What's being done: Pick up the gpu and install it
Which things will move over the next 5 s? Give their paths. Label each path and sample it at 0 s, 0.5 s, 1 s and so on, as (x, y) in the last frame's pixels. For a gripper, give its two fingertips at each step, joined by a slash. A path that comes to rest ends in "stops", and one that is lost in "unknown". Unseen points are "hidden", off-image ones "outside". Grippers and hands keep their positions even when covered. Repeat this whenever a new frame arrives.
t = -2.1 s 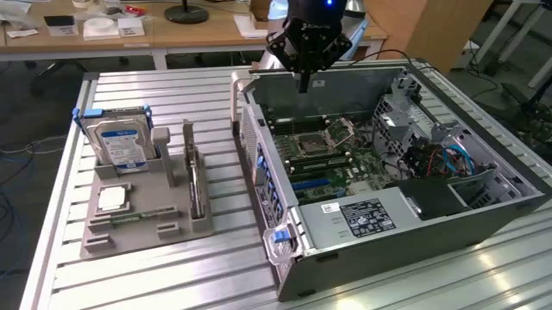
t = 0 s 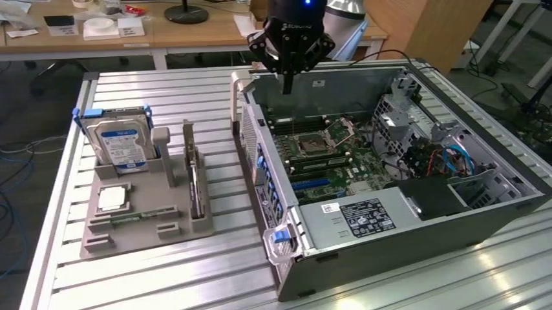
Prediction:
gripper: (285, 91)/(285, 91) (280, 92)/(279, 92) (275, 92)/(275, 92) (271, 92)/(271, 92) (267, 93)/(266, 93) (261, 93)/(261, 93) (255, 94)/(254, 94) (247, 95)/(246, 95) (239, 95)/(239, 95) (233, 96)/(232, 96) (230, 96)/(229, 96)

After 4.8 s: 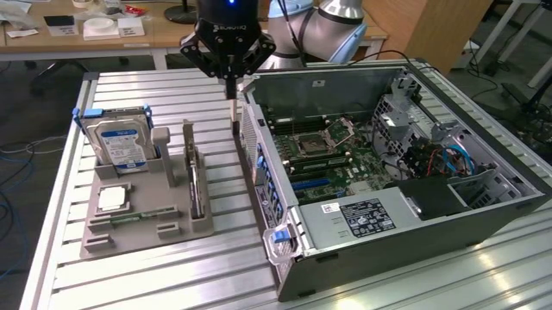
gripper: (231, 96)/(230, 96) (228, 96)/(228, 96) (223, 97)/(222, 97) (214, 98)/(214, 98) (206, 98)/(205, 98) (197, 99)/(196, 99) (187, 100)/(186, 100) (176, 101)/(176, 101) (166, 102)/(165, 102) stops

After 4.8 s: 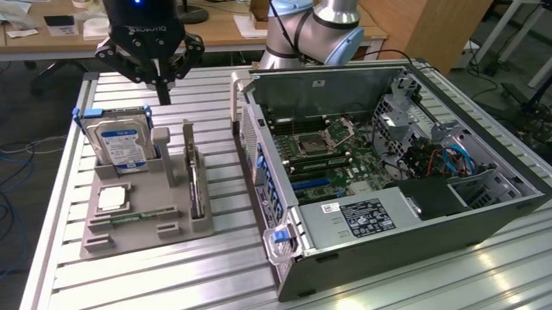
gripper: (165, 102)/(165, 102) (165, 102)/(165, 102) (170, 102)/(160, 103) (178, 100)/(152, 103) (182, 99)/(147, 103) (180, 103)/(144, 107) (183, 109)/(148, 113) (187, 114)/(152, 118) (188, 119)/(154, 123) (191, 123)/(157, 128) (193, 129)/(160, 134)

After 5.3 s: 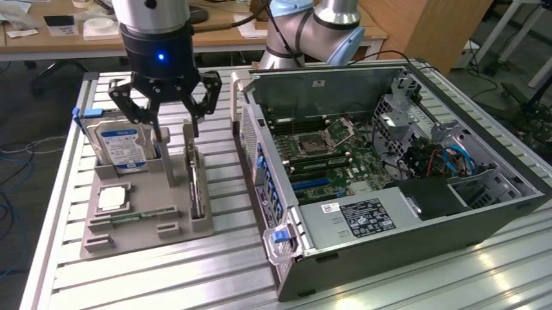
gripper: (194, 134)/(161, 138) (199, 138)/(166, 143) (202, 142)/(170, 147) (203, 147)/(171, 152) (203, 151)/(172, 156) (204, 155)/(173, 160) (204, 158)/(174, 164) (205, 162)/(175, 167) (206, 165)/(176, 170) (205, 169)/(176, 173) (205, 172)/(177, 177)

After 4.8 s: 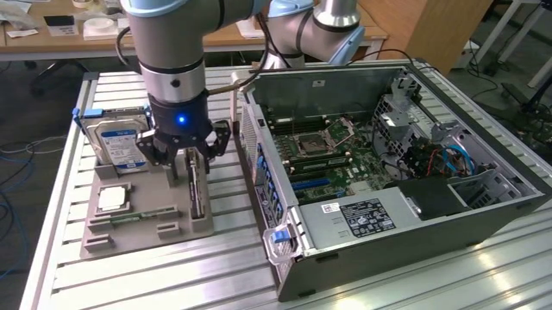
gripper: (205, 171)/(176, 175) (205, 174)/(177, 179) (206, 177)/(178, 182) (206, 180)/(178, 185) (206, 183)/(179, 188) (206, 184)/(179, 188) (206, 184)/(179, 188) (206, 185)/(179, 189) (205, 185)/(182, 189) stops

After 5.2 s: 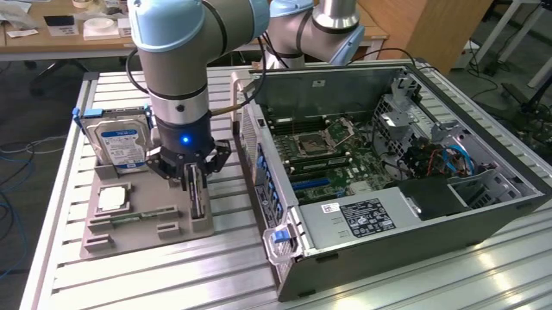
graphics card: (194, 177) (194, 177) (194, 177) (194, 177) (194, 177) (194, 176) (194, 176) (194, 176) (194, 173) (193, 170) (192, 165)

